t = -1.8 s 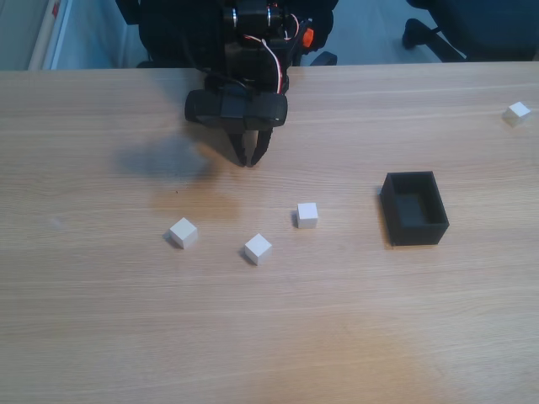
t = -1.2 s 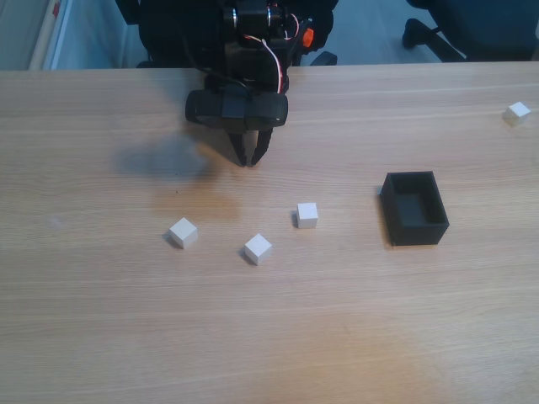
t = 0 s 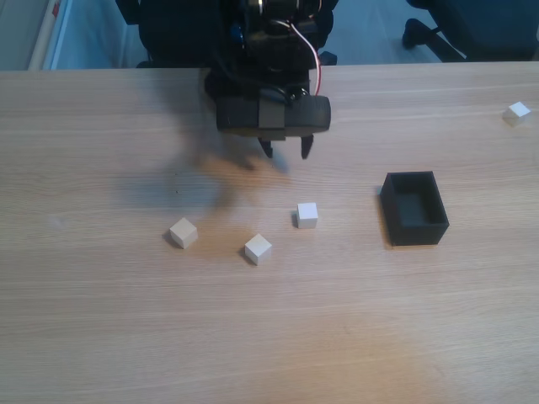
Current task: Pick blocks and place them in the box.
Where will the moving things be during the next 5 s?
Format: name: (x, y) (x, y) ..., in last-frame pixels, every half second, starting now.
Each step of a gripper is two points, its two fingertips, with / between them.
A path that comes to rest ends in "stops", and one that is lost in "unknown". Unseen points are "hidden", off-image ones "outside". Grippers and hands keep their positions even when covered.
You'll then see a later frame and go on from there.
white cube: (307, 215) (307, 215) (307, 215) (306, 216) (309, 210) (341, 190) (372, 203) (404, 217) (417, 222) stops
gripper: (275, 160)/(298, 160) (298, 195)/(326, 196) (300, 214)/(328, 216) (299, 218)/(324, 220) (296, 219)/(306, 219) (341, 193)/(351, 191) (412, 185)/(422, 182) (420, 179)/(441, 174) (355, 159)/(381, 156) (276, 179)/(306, 179) (255, 207)/(282, 213)

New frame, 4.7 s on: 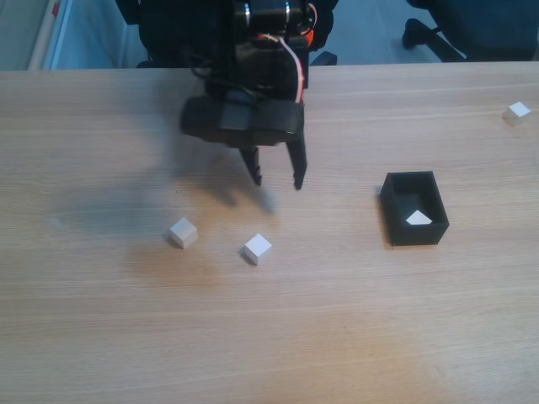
white cube: (258, 249) (258, 249) (258, 249) (258, 249) (258, 249) (261, 249) (285, 228) (359, 175) (380, 184) (401, 194) (406, 197)
gripper: (265, 191)/(294, 194) (254, 212)/(280, 218) (248, 227)/(277, 236) (248, 243)/(279, 253) (252, 251)/(279, 260) (255, 256)/(265, 259) (274, 240)/(284, 241) (371, 171)/(382, 168) (427, 165)/(437, 161) (414, 165)/(435, 159) (383, 163)/(388, 162)

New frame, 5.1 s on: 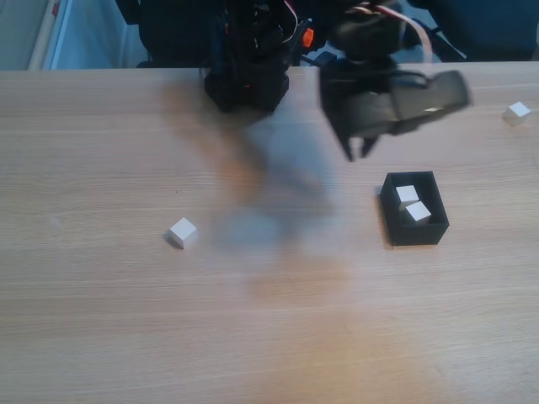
white cube: (184, 233) (184, 233) (184, 233) (184, 233) (184, 233) (181, 231) (221, 219) (334, 181) (414, 157) (416, 183) (409, 193)
gripper: (359, 162)/(360, 161) (246, 172)/(246, 172) (193, 200)/(220, 209) (184, 215)/(211, 226) (175, 230)/(202, 242) (173, 235)/(190, 243) (201, 230)/(210, 232) (328, 194)/(338, 192) (414, 163)/(424, 160) (434, 163)/(452, 157) (413, 161)/(415, 161)

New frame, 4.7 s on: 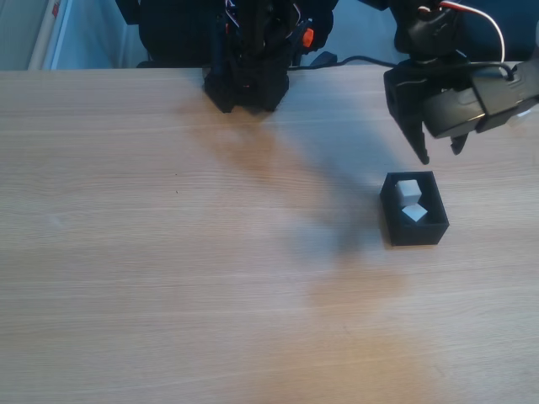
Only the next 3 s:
gripper: (433, 165)/(453, 158) (376, 151)/(376, 151) (293, 157)/(293, 157) (269, 177)/(269, 177) (258, 187)/(258, 187) (248, 165)/(248, 165) (249, 165)/(254, 165)

